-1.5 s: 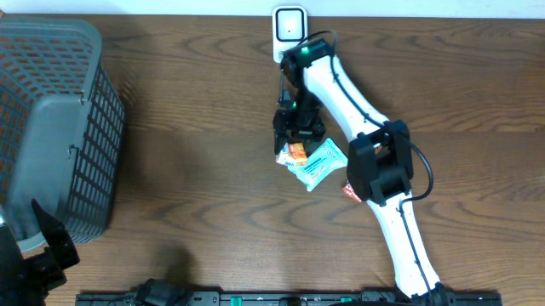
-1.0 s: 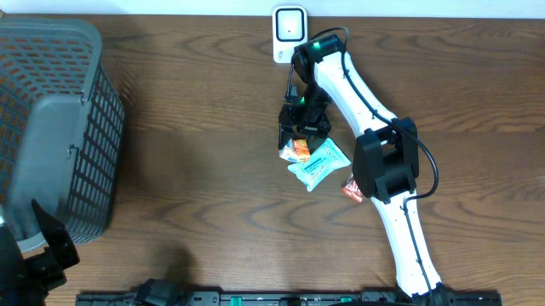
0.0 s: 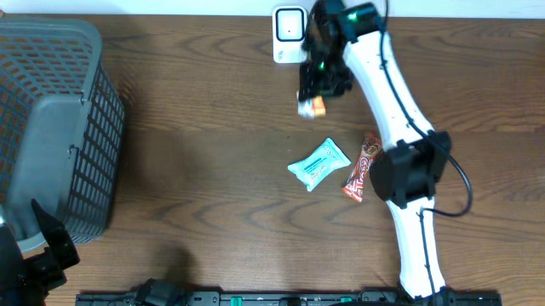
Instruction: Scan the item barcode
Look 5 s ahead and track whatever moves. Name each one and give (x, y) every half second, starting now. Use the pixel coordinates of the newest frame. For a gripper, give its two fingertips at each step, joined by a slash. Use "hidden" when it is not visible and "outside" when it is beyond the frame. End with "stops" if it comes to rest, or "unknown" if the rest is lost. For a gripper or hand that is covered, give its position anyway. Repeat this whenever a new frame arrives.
small orange and white packet: (312, 105) hidden hidden hidden hidden hidden (490, 117) (488, 132) hidden hidden hidden
robot's right gripper: (302, 94)/(315, 93) (293, 14)/(307, 12) outside (288, 10)/(302, 8) (317, 16)/(331, 14) (442, 62)/(460, 61) (494, 108)/(510, 114) (481, 103)/(521, 124) (407, 114)/(439, 134) (329, 162)/(371, 155) (286, 190)/(323, 171)

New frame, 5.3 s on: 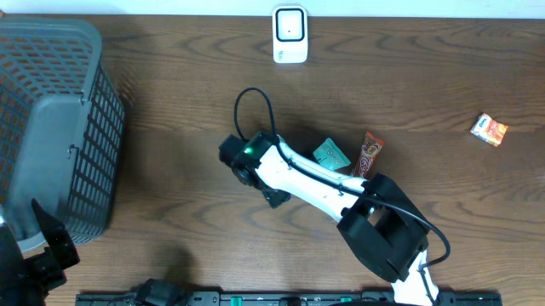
teal wipes pack: (318, 164) (326, 159) (330, 158) (326, 162) (326, 162) (326, 162) (321, 165) (323, 157) (325, 149) (327, 141) (328, 134)
robot's right gripper: (287, 192)/(319, 170) (296, 185)/(322, 163) (322, 174)/(322, 174) (283, 172)/(288, 168) (302, 141)/(340, 135) (321, 144)/(351, 143) (321, 162)/(342, 165) (325, 171)/(325, 171) (334, 148)/(334, 148) (358, 145)/(358, 145) (346, 133)/(346, 133)

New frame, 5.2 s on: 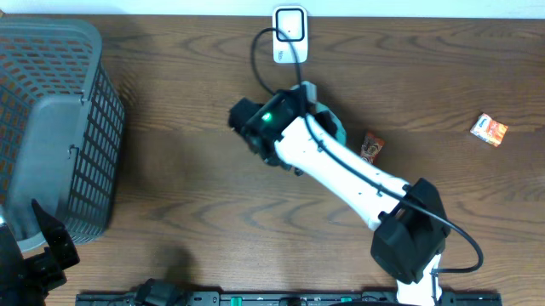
teal wipes pack: (326, 126) (314, 141) (303, 155) (297, 165) (291, 175) (289, 179) (287, 178) (287, 172) (309, 159) hidden hidden
robot's right gripper: (333, 127)/(333, 127) (314, 119)/(314, 119) (290, 166)/(290, 166) (261, 214)/(277, 193) (257, 183)/(294, 167) (289, 166)/(324, 174) (285, 164)/(309, 187) (291, 176)/(292, 176) (312, 160)/(312, 161) (326, 134)/(327, 134) (302, 71)/(302, 70)

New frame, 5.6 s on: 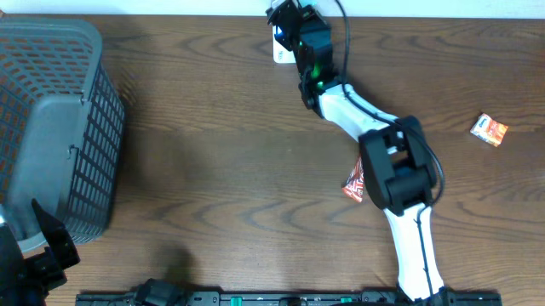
teal wipes pack: hidden hidden (284, 25) (271, 61) (263, 82) (263, 82) (263, 83) (260, 85) (258, 84) (275, 84) (390, 105)
robot's right gripper: (290, 0)/outside (284, 31)/(284, 31) (288, 34)/(288, 34) (351, 29)/(351, 29) (292, 85)/(320, 56) (254, 90)/(276, 60) (252, 98)/(272, 69) (252, 104)/(272, 76) (260, 97)/(266, 89) (284, 91)/(289, 87) (392, 108)/(399, 105)

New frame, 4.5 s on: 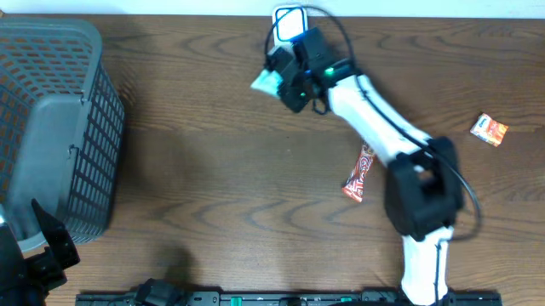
teal wipes pack: (275, 84) (390, 105) (475, 150) (512, 171) stops
robot's right gripper: (284, 91)/(289, 87) (392, 108)/(399, 105) (483, 151)/(490, 154) (520, 161)/(529, 167) (507, 121)/outside (386, 102)/(422, 116) (343, 176)/(382, 187) (333, 190)/(371, 179) (340, 198)/(370, 180) (358, 185)/(368, 170) (367, 184)/(367, 184)

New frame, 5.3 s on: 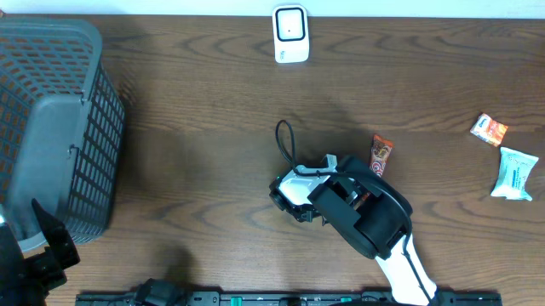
red candy bar: (374, 171) (319, 191) (291, 190) (285, 172) (278, 162) (272, 154) (283, 108) (295, 55) (342, 105) (351, 119) (351, 121)
robot's right gripper: (369, 188)/(369, 188) (311, 197)/(311, 197) (295, 193)/(295, 193) (298, 171)/(298, 171) (291, 166)/(291, 166) (289, 161)/(289, 161) (291, 112)/(291, 112) (302, 47)/(302, 47) (310, 32)/(325, 27) (318, 90)/(353, 70) (334, 117)/(357, 97)

